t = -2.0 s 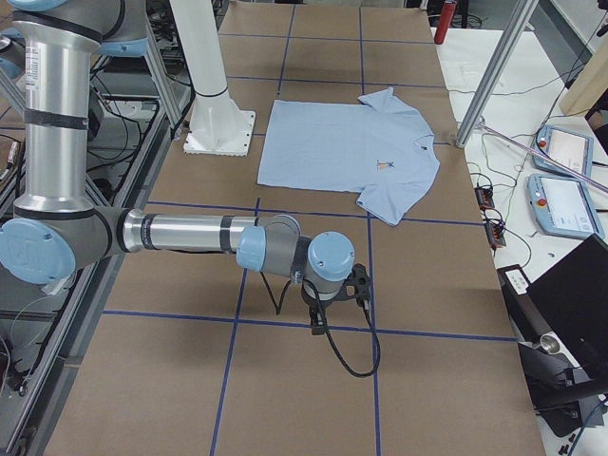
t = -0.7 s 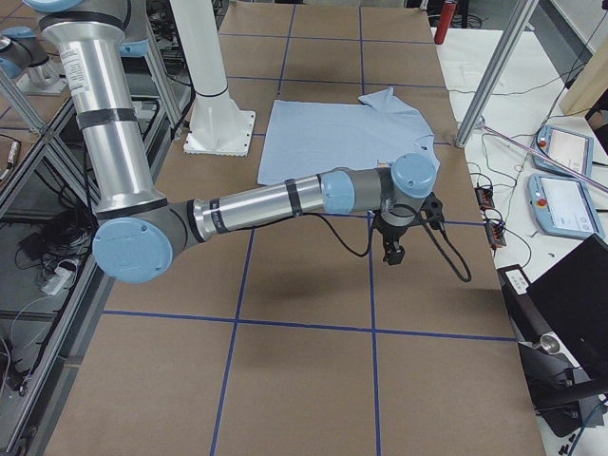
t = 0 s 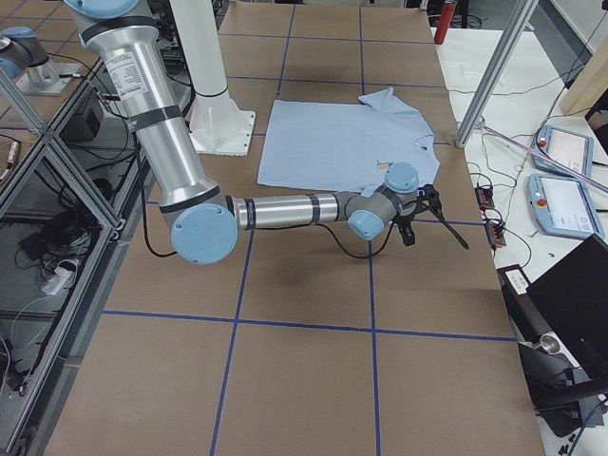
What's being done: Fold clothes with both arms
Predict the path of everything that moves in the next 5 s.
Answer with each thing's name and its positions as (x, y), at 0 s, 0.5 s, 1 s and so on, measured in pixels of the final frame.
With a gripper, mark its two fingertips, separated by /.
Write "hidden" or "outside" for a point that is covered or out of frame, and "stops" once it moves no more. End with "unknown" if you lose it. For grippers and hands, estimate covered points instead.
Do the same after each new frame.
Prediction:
robot's left gripper: outside/(372, 3) outside/(371, 5) outside/(371, 5) outside/(371, 5) outside/(371, 5) outside/(372, 5) outside/(372, 5) outside/(373, 5) (382, 8)/(376, 17) (386, 41)/(385, 49) (388, 70)/(389, 78)
robot's right gripper: (397, 218)/(407, 242) (389, 212)/(397, 233) (390, 211)/(397, 230) (390, 216)/(395, 229) (394, 217)/(395, 218) (395, 196)/(395, 197) (392, 162)/(392, 163) (403, 153)/(403, 154) (403, 145)/(405, 156) (386, 130)/(388, 148) (377, 140)/(378, 158)

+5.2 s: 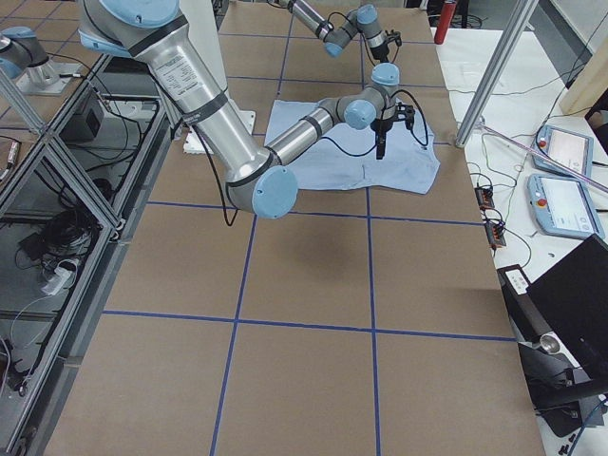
robot's left gripper: (389, 74)/(390, 82) (389, 82)/(391, 89) (390, 86)/(390, 93) (390, 87)/(390, 93) (390, 88)/(390, 93) (390, 91)/(390, 92) (390, 90)/(390, 90) (386, 108)/(386, 108) (395, 122)/(395, 122) (397, 118)/(399, 123) (393, 109)/(398, 118)

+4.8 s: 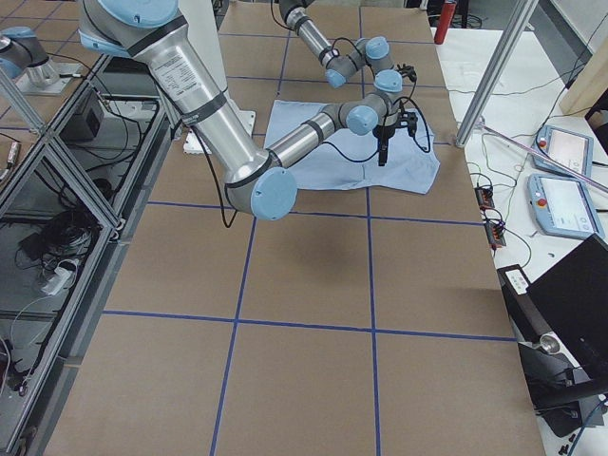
robot's left gripper: (398, 113)/(402, 121) (385, 102)/(388, 112) (367, 77)/(367, 87) (359, 67)/(358, 77) (355, 64)/(354, 73) (354, 63)/(353, 72) (354, 63)/(353, 72) (354, 63)/(353, 72) (354, 63)/(353, 72) (337, 72)/(337, 81) (303, 82)/(305, 91)
robot's right gripper: (380, 147)/(381, 165) (376, 147)/(376, 166) (341, 153)/(339, 172) (299, 160)/(294, 179) (274, 168)/(269, 186) (269, 172)/(264, 188) (266, 177)/(263, 186) (263, 179)/(261, 184) (261, 183)/(261, 183) (263, 174)/(263, 174) (267, 168)/(267, 168)

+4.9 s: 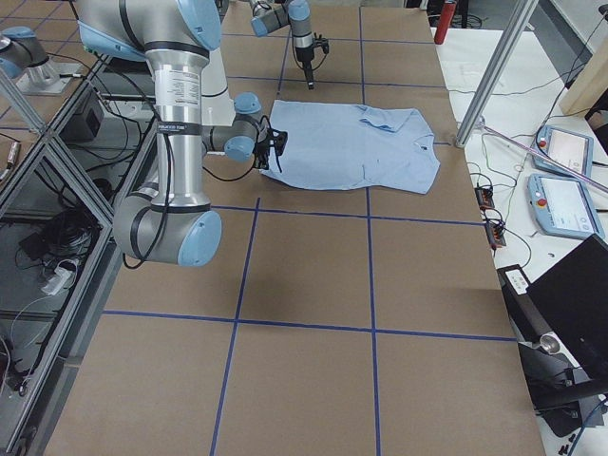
light blue t-shirt: (350, 146) (350, 146) (350, 146) (350, 146) (350, 146) (350, 146) (350, 146) (349, 145) (349, 144) (340, 142) (329, 140)
robot's left gripper: (309, 80)/(311, 89) (285, 90)/(288, 101) (279, 94)/(282, 104) (277, 96)/(279, 106) (276, 98)/(279, 106) (276, 100)/(277, 106) (275, 101)/(276, 106) (275, 103)/(275, 104) (273, 95)/(273, 95) (254, 83)/(254, 83) (241, 75)/(241, 75)
robot's right gripper: (266, 168)/(266, 169) (268, 167)/(268, 168) (270, 165)/(269, 166) (270, 165)/(269, 166) (270, 166)/(270, 166) (272, 165)/(272, 165) (272, 165)/(272, 165) (273, 164)/(273, 165) (272, 161)/(272, 161) (256, 154)/(256, 154) (231, 148)/(230, 148)

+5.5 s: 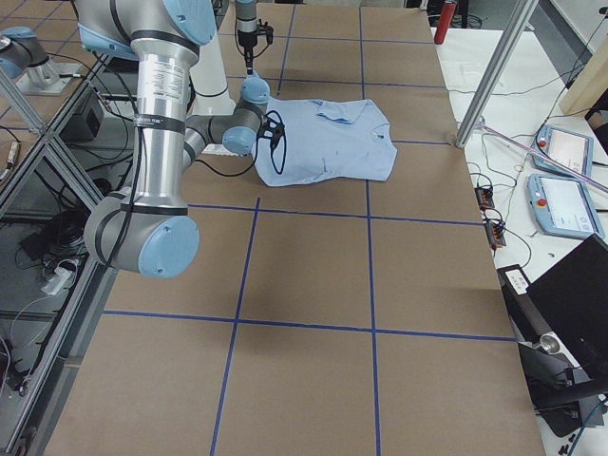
light blue t-shirt: (320, 139) (328, 138) (335, 137) (341, 135) (346, 135) (349, 136) stops
robot's left gripper: (250, 74)/(250, 74) (273, 71)/(273, 71) (295, 77)/(295, 77) (323, 70)/(323, 70) (345, 73)/(345, 74) (363, 85)/(363, 85) (365, 88)/(365, 89) (366, 89)/(367, 89) stops
robot's right gripper: (247, 152)/(247, 152) (289, 148)/(289, 148) (324, 147)/(324, 148) (350, 147)/(350, 148) (373, 149)/(373, 149) (381, 151)/(381, 152) (387, 154)/(387, 154) (388, 155)/(388, 155) (389, 159)/(389, 159) (388, 158)/(388, 159) (387, 162)/(385, 166)

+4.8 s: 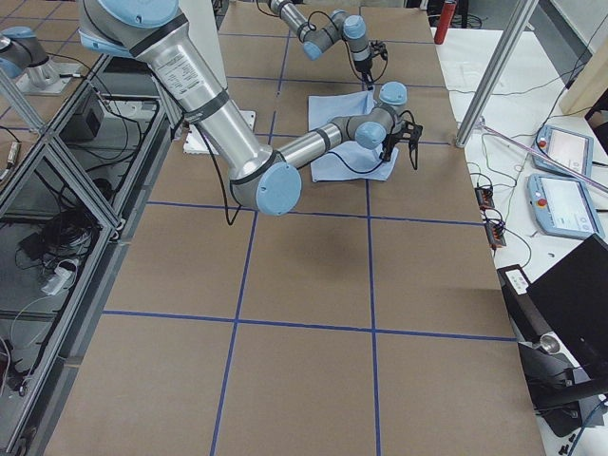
light blue t-shirt: (351, 137) (351, 137) (351, 137) (351, 138) (351, 138) (350, 138) (346, 140) (320, 155) (308, 160) (300, 163) (295, 164)
robot's left gripper: (369, 89)/(369, 89) (368, 84)/(372, 93) (364, 76)/(370, 87) (362, 75)/(365, 86) (358, 74)/(361, 85) (356, 72)/(359, 83) (356, 72)/(357, 83) (354, 67)/(353, 78) (351, 66)/(352, 76) (344, 69)/(344, 78) (314, 87)/(316, 97)
robot's right gripper: (387, 160)/(387, 160) (388, 156)/(384, 167) (361, 150)/(356, 171) (327, 164)/(323, 184) (318, 168)/(315, 187) (315, 175)/(314, 181) (305, 177)/(305, 177) (267, 181)/(267, 181) (230, 180)/(230, 181) (233, 167)/(231, 180) (275, 143)/(270, 165)

